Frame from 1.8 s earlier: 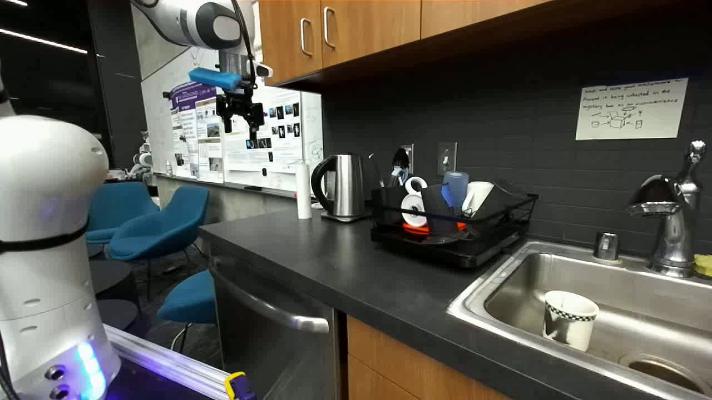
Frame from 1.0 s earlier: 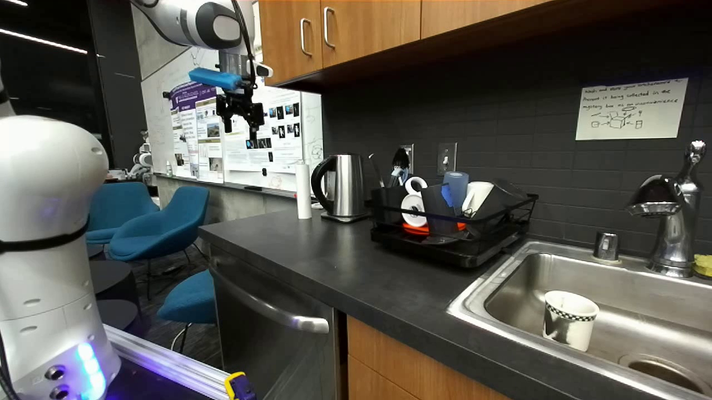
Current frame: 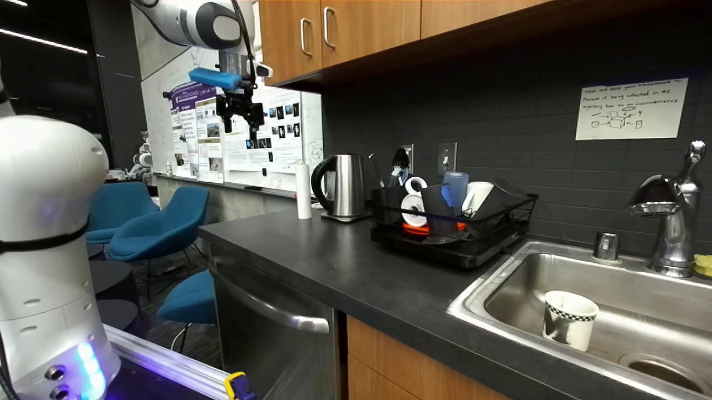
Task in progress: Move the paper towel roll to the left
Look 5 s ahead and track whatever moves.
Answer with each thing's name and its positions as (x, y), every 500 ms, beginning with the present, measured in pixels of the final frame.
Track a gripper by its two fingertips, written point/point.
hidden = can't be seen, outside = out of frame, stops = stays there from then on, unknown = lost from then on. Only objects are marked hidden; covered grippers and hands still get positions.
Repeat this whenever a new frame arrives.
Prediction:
gripper: (253, 140)/(230, 134) (253, 140)/(230, 134) (253, 140)/(230, 134) (253, 140)/(230, 133) (253, 140)/(230, 133) (253, 140)/(230, 133) (253, 140)/(230, 133) (253, 140)/(230, 133) (253, 140)/(230, 133) (256, 144)/(234, 138) (272, 154)/(249, 151)

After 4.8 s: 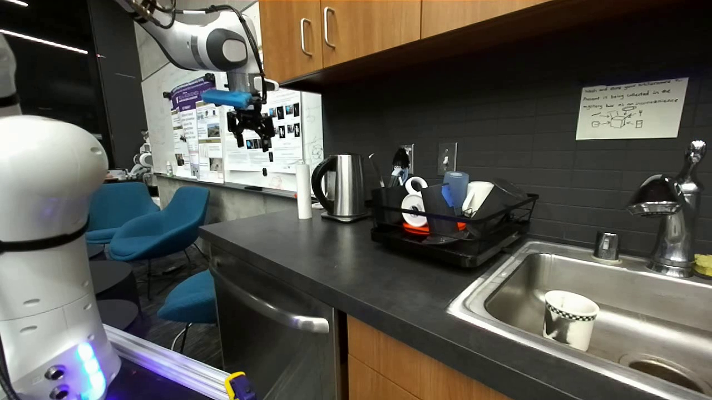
gripper: (265, 151)/(242, 147) (278, 153)/(255, 151) (284, 150)/(262, 148) (288, 148)/(265, 147) (288, 148)/(265, 147) (288, 148)/(265, 147) (291, 150)/(268, 149) (290, 154)/(274, 153) (287, 153)/(285, 153) (289, 155)/(288, 155) (294, 156)/(294, 156)

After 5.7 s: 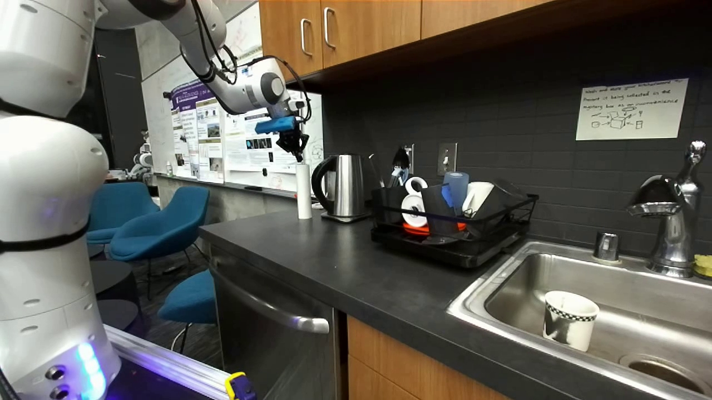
white paper towel roll: (304, 191) (304, 191) (303, 191) (301, 192) (296, 191) (290, 188) (289, 186) (291, 186) (301, 190) (324, 197) (332, 199)
gripper: (301, 160)/(301, 160) (302, 163)/(302, 163) (302, 166)/(301, 166) (301, 168)/(298, 168) (297, 168)/(291, 169) (291, 164)/(285, 164) (293, 161)/(286, 161) (293, 160)/(287, 160) (305, 162)/(298, 162) (327, 168)/(321, 169) (338, 168)/(332, 169)

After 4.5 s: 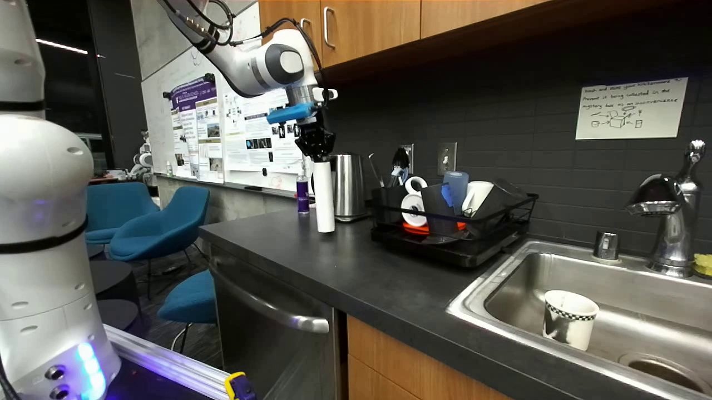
white paper towel roll: (324, 197) (331, 199) (338, 201) (343, 203) (351, 205) (360, 207) (361, 209) (360, 210) (359, 211) (373, 217) (387, 223)
gripper: (326, 168)/(320, 169) (337, 168)/(331, 169) (340, 169)/(334, 169) (345, 169)/(340, 169) (355, 170)/(350, 170) (364, 171)/(359, 171) (363, 174)/(358, 174) (363, 173)/(358, 173) (363, 173)/(358, 173) (367, 175)/(363, 175) (391, 181)/(385, 181)

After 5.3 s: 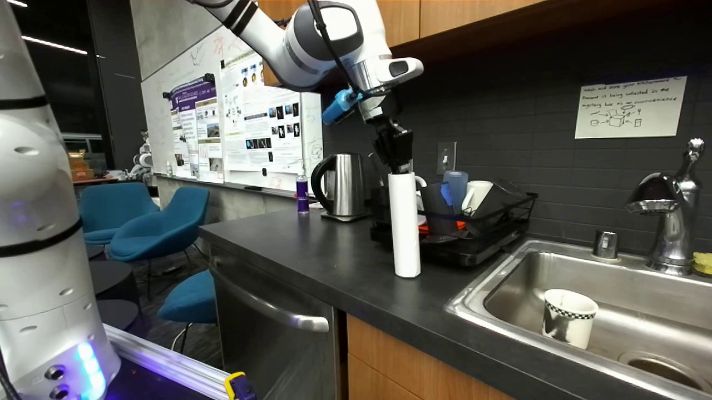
white paper towel roll: (405, 224) (428, 226) (438, 228) (441, 228) (441, 228) (442, 229) (437, 228) (431, 227) (381, 262) (352, 278) hidden
gripper: (408, 182)/(403, 181) (433, 181)/(427, 182) (443, 181)/(437, 182) (447, 182)/(441, 182) (447, 184)/(447, 184) (452, 178)/(452, 178) (456, 170)/(456, 170) (459, 168)/(458, 169) (457, 164)/(450, 164) (437, 161)/(420, 162) (407, 174)/(391, 173)

